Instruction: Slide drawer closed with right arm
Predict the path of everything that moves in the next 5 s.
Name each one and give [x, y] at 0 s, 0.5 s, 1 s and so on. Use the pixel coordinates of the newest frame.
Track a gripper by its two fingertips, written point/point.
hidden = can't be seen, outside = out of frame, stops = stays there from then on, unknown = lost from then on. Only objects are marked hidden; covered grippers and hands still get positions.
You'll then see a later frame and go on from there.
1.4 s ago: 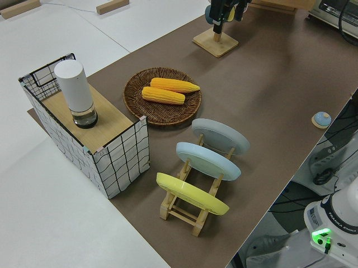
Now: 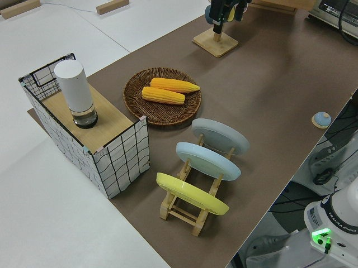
robot gripper: outside outside outside outside outside [289, 6]/[292, 7] [287, 5]/[289, 6] [282, 3]/[285, 4] [279, 2]/[282, 3] outside outside

